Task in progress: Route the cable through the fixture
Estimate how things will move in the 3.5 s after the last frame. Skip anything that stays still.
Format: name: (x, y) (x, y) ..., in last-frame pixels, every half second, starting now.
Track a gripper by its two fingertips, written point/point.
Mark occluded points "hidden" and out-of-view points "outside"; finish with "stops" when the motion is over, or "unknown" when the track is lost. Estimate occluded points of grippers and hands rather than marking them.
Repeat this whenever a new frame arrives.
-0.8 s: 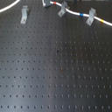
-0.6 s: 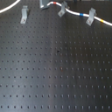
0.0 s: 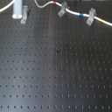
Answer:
white cable with colored bands: (58, 4) (57, 5) (56, 6) (56, 6) (56, 7) (55, 8) (55, 8) (55, 9)
robot gripper: outside outside outside (22, 1)/(23, 1) (20, 1)/(22, 1) (20, 3)/(21, 2) (19, 4)/(20, 3) (18, 5)/(20, 4)

